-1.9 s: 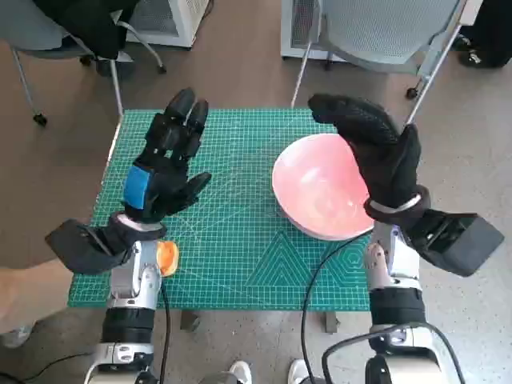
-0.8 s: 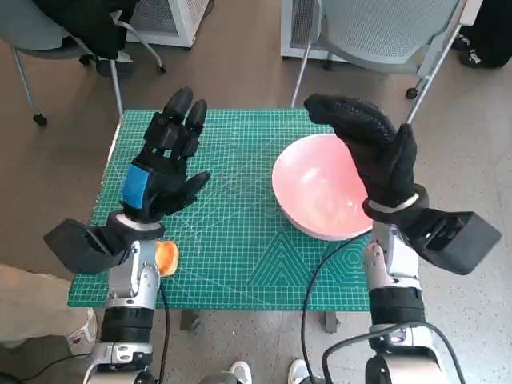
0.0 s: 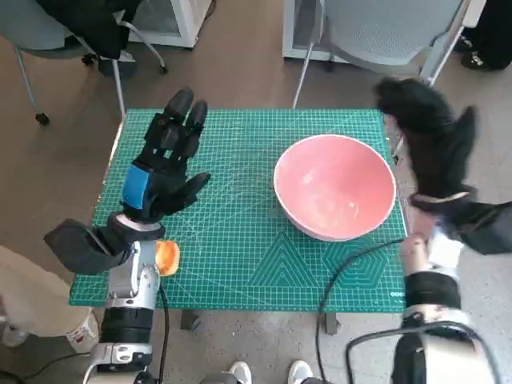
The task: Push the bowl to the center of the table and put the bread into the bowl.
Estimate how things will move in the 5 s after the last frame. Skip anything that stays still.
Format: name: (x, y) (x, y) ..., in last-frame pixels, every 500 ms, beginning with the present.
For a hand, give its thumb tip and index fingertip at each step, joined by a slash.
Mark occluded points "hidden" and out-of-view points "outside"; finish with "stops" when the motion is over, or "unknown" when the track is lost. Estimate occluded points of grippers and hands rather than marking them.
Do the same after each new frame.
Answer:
pink bowl: (333, 187) (333, 187) (333, 187) (333, 187) (333, 187) (333, 187) (326, 188) (310, 192) (298, 195) (285, 200) (275, 205)
left robot hand: (209, 176)/(203, 102) (208, 175)/(203, 102) (208, 174)/(202, 101) (207, 173)/(201, 100) (205, 173)/(199, 99) (203, 173)/(196, 100) (202, 173)/(194, 100) (201, 174)/(194, 101) (199, 176)/(192, 102) (194, 177)/(186, 102) (190, 177)/(182, 102)
right robot hand: (471, 107)/(378, 85) (465, 110)/(392, 96) (459, 113)/(405, 108) (452, 122)/(410, 122) (449, 132)/(408, 133) (436, 140)/(397, 142) (421, 142)/(383, 144) (401, 145)/(364, 146) (383, 139)/(347, 143) (365, 137)/(331, 142) (352, 136)/(318, 141)

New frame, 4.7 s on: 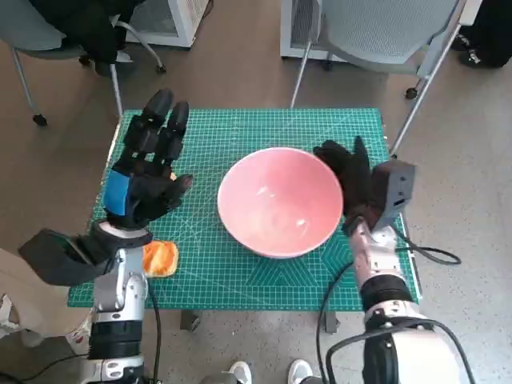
pink bowl: (280, 202) (272, 206) (265, 210) stops
left robot hand: (191, 177)/(184, 102) (189, 176)/(180, 102) (187, 176)/(177, 102) (187, 176)/(178, 103) (191, 177)/(183, 105) (194, 178)/(187, 107) (196, 177)/(189, 105) (183, 195)/(178, 111) (164, 228)/(161, 137) (147, 262)/(147, 174) (146, 278)/(152, 201)
right robot hand: (358, 137)/(325, 142) (347, 135)/(314, 140) (336, 133)/(303, 139) (344, 127)/(300, 128) (364, 118)/(303, 110) (385, 110)/(306, 92) (386, 124)/(301, 103) stops

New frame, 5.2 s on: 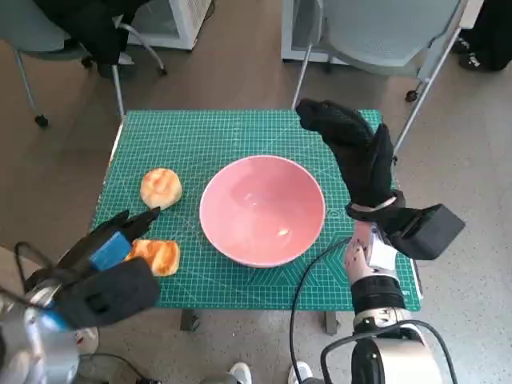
long ridged bread: (145, 258) (145, 258) (145, 258) hidden hidden (148, 246) (148, 245) (150, 250) (154, 255) (163, 239) (175, 210)
left robot hand: (150, 280)/(159, 209) (153, 280)/(164, 213) (154, 281)/(164, 215) (157, 279)/(165, 214) (160, 277)/(166, 213) (161, 272)/(166, 214) (162, 266)/(168, 220) (165, 269)/(172, 229) (168, 272)/(176, 235) (175, 258)/(185, 218) (185, 233)/(199, 187)

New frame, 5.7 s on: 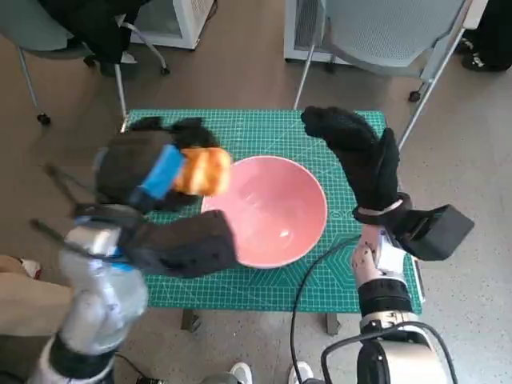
long ridged bread: (192, 170) (242, 171) (261, 171) (266, 179) (259, 225) (259, 235) (261, 230) (267, 217) (270, 208) stops
left robot hand: (198, 198)/(217, 144) (242, 196)/(268, 148) (262, 197)/(286, 150) (268, 202)/(290, 160) (270, 209)/(292, 155) (266, 208)/(292, 145) (239, 204)/(267, 129) (195, 198)/(219, 110) (170, 197)/(190, 107) (170, 202)/(184, 128) (168, 201)/(180, 137)
right robot hand: (389, 128)/(304, 111) (390, 130)/(306, 113) (394, 130)/(310, 111) (397, 133)/(312, 114) (396, 133)/(312, 114) (396, 132)/(312, 114) (398, 132)/(313, 114) (400, 133)/(314, 114) stops

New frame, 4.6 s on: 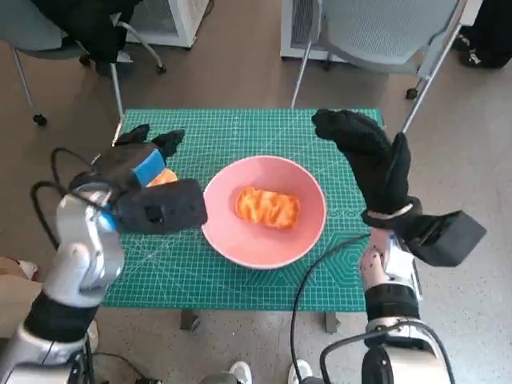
left robot hand: (170, 203)/(183, 132) (168, 201)/(179, 138) (166, 198)/(174, 145) (162, 203)/(174, 150) (161, 208)/(172, 154) (161, 210)/(171, 157) (163, 210)/(171, 159) (163, 210)/(170, 163) (162, 210)/(170, 169) stops

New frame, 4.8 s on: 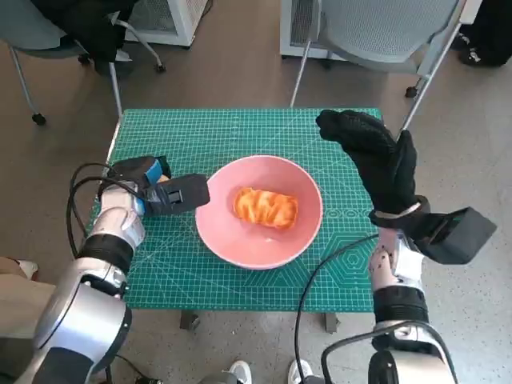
round bread bun: (158, 190) (158, 179) (159, 152) (166, 135) (184, 130) (234, 164) (245, 176) (250, 182) (249, 184) (239, 182) (228, 199)
left robot hand: (160, 208)/(170, 173) (161, 197)/(171, 162) (162, 171)/(174, 136) (169, 158)/(184, 114) (185, 157)/(205, 105) (235, 190)/(260, 143) (247, 202)/(271, 157) (252, 205)/(273, 153) (253, 197)/(265, 124) (225, 165)/(214, 86) (209, 165)/(203, 85)
right robot hand: (406, 130)/(318, 115) (403, 130)/(316, 115) (399, 130)/(313, 116) (398, 129)/(312, 115) (398, 128)/(311, 114) (398, 126)/(310, 112) (400, 126)/(311, 112) (401, 126)/(312, 111) (402, 126)/(313, 109) (406, 126)/(310, 103) (414, 126)/(310, 99)

